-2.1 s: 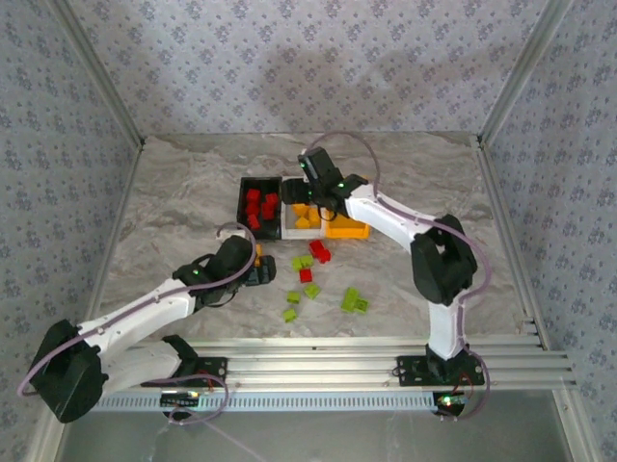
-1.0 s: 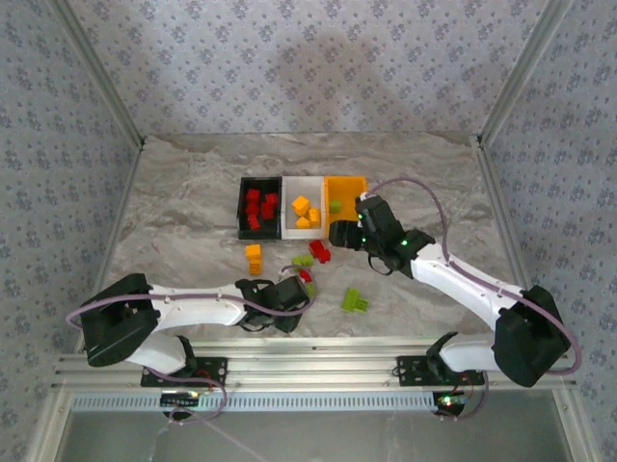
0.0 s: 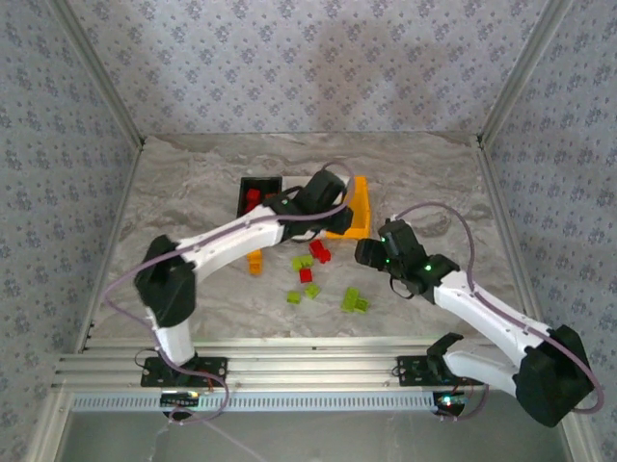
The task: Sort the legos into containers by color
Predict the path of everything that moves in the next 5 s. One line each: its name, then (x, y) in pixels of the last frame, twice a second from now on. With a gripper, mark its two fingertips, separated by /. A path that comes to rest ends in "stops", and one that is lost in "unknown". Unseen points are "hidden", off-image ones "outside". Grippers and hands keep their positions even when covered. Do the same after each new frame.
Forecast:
small green lego brick: (361, 306) (361, 306) (361, 306) hidden hidden hidden hidden hidden (339, 223) stops
long green lego brick: (350, 299) (350, 299) (350, 299) (351, 300) (359, 301) (360, 301) (360, 301) (360, 301) (360, 301) (359, 296) (357, 267)
robot's left gripper: (339, 216)/(346, 218) (347, 201)/(360, 204) (346, 203)/(379, 212) (302, 247)/(335, 257) (285, 252)/(319, 260) (280, 256)/(314, 262) (255, 267)/(289, 272) (238, 277)/(272, 278) (234, 277)/(268, 276) (230, 282)/(265, 280) (229, 282)/(263, 280)
robot's right gripper: (362, 248)/(386, 254) (368, 257)/(392, 263) (358, 277)/(383, 282) (355, 301)/(378, 303) (368, 303)/(389, 307) (373, 304)/(385, 307) (351, 242)/(361, 244) (330, 197)/(351, 201) (343, 251)/(368, 253) (351, 299)/(372, 299) (356, 292)/(366, 292)

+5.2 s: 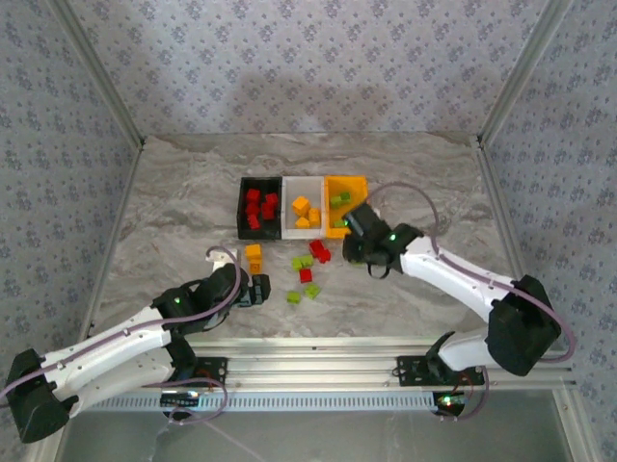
long green lego brick: (356, 256) (348, 210) (349, 205) hidden hidden (349, 207) stops
small orange lego brick: (255, 266) (255, 266) (255, 266) hidden hidden hidden (302, 220) stops
robot's left gripper: (228, 282)/(262, 280) (226, 281)/(260, 278) (231, 273)/(263, 268) (244, 267)/(268, 267) (253, 264)/(264, 264) (288, 218)/(299, 218) (295, 204)/(313, 206) (293, 199)/(328, 203) (246, 255)/(280, 255) (236, 265)/(270, 262) (235, 265)/(269, 262)
robot's right gripper: (350, 249)/(360, 250) (340, 196)/(352, 197) (334, 191)/(357, 194) (344, 202)/(368, 207) (347, 205)/(371, 210) (356, 227)/(380, 232) (358, 236)/(382, 241) (330, 259)/(355, 259) (307, 292)/(330, 282) (307, 293)/(325, 284) (324, 280)/(335, 277)

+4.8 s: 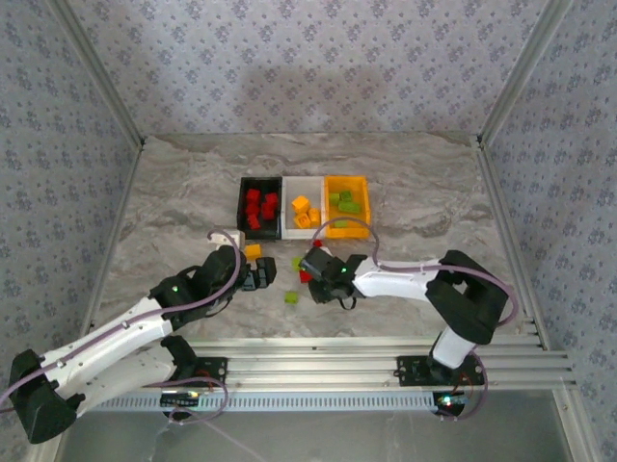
small green lego brick: (290, 297) (290, 297) (290, 297) hidden hidden hidden hidden hidden (347, 200) stops
robot's left gripper: (235, 264)/(269, 262) (237, 269)/(271, 268) (244, 278)/(276, 278) (269, 297)/(299, 306) (282, 292)/(299, 298) (291, 284)/(301, 287) (336, 200)/(346, 203) (331, 197)/(357, 203) (288, 219)/(321, 224) (252, 251)/(286, 252) (240, 262)/(273, 262)
robot's right gripper: (318, 290)/(328, 286) (341, 227)/(351, 227) (337, 197)/(359, 201) (334, 203)/(359, 206) (349, 221)/(374, 226) (360, 236)/(385, 242) (365, 263)/(389, 269) (356, 268)/(381, 272) (324, 260)/(348, 259) (309, 249)/(333, 247) (310, 247)/(330, 244)

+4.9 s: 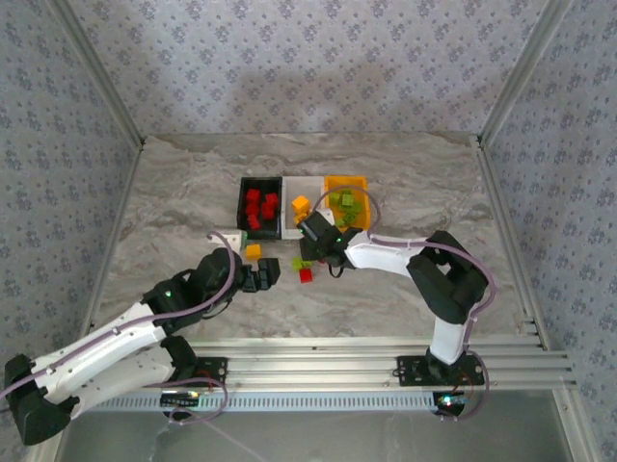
robot's left gripper: (241, 262)/(274, 261) (237, 263)/(270, 262) (232, 265)/(265, 263) (216, 272)/(249, 267) (215, 274)/(249, 269) (237, 266)/(266, 266) (237, 254)/(261, 253) (244, 258)/(257, 257) (280, 216)/(294, 216) (299, 191)/(313, 192) (302, 187)/(334, 191)
robot's right gripper: (309, 247)/(330, 244) (316, 250)/(326, 249) (319, 233)/(329, 232) (261, 210)/(270, 208) (254, 200)/(275, 197) (299, 215)/(322, 213) (311, 216)/(334, 214) (317, 220)/(341, 219) (336, 243)/(359, 245) (349, 253)/(372, 257) (347, 261)/(371, 264)

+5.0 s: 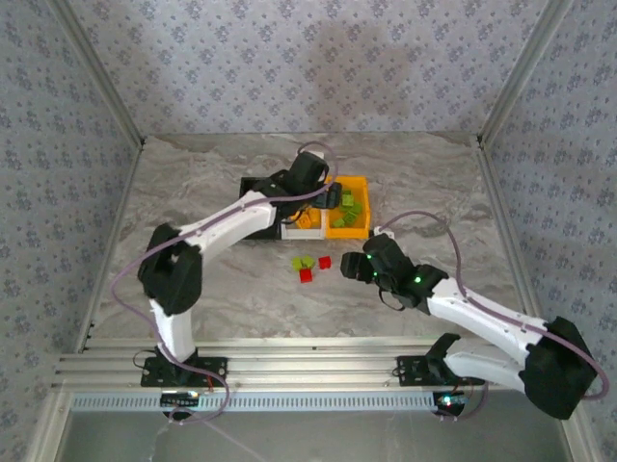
red lego brick: (325, 262) hidden hidden hidden hidden hidden hidden (259, 198) stops
robot's left gripper: (302, 187)/(333, 191) (272, 234)/(306, 240) (241, 257)/(276, 257) (234, 259)/(269, 258) (220, 266)/(254, 263) (217, 271)/(251, 267) (215, 274)/(249, 269) (257, 276)/(286, 279) (287, 266)/(304, 268) (286, 264)/(301, 265) (287, 262)/(294, 263)
robot's right gripper: (347, 261)/(371, 264) (323, 261)/(345, 261) (321, 265)/(340, 265) (321, 261)/(335, 259) (301, 237)/(311, 235) (259, 205)/(268, 204) (251, 187)/(272, 185) (301, 223)/(324, 221) (333, 244)/(356, 244) (336, 245)/(359, 245) (338, 246)/(361, 246)

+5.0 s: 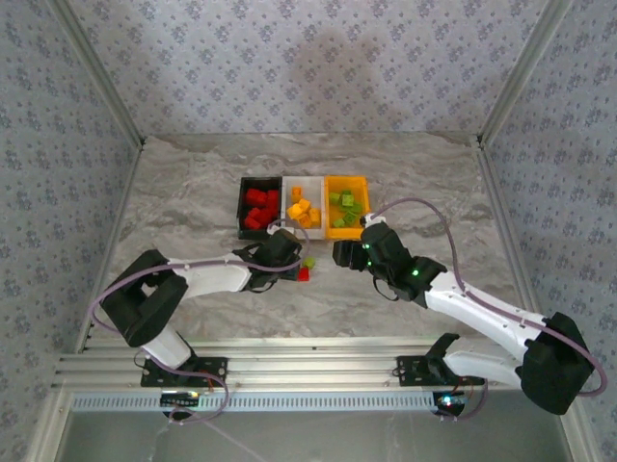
small green lego brick: (308, 262) (308, 262) (308, 262) (308, 262) hidden hidden hidden hidden hidden (336, 215) (336, 215)
robot's left gripper: (287, 262)/(294, 262) (308, 235)/(314, 236) (349, 208)/(358, 210) (324, 205)/(356, 211) (262, 253)/(294, 258) (231, 267)/(264, 266) (231, 271)/(264, 271) (233, 272)/(266, 272) (227, 273)/(260, 272) (223, 271)/(256, 270) (221, 270)/(255, 268)
robot's right gripper: (338, 246)/(362, 246) (349, 250)/(372, 252) (362, 267)/(385, 271) (344, 271)/(369, 273) (301, 257)/(326, 256) (305, 259)/(323, 258) (327, 264)/(335, 264) (346, 208)/(354, 210) (317, 215)/(343, 216) (294, 275)/(318, 270) (304, 275)/(316, 272)

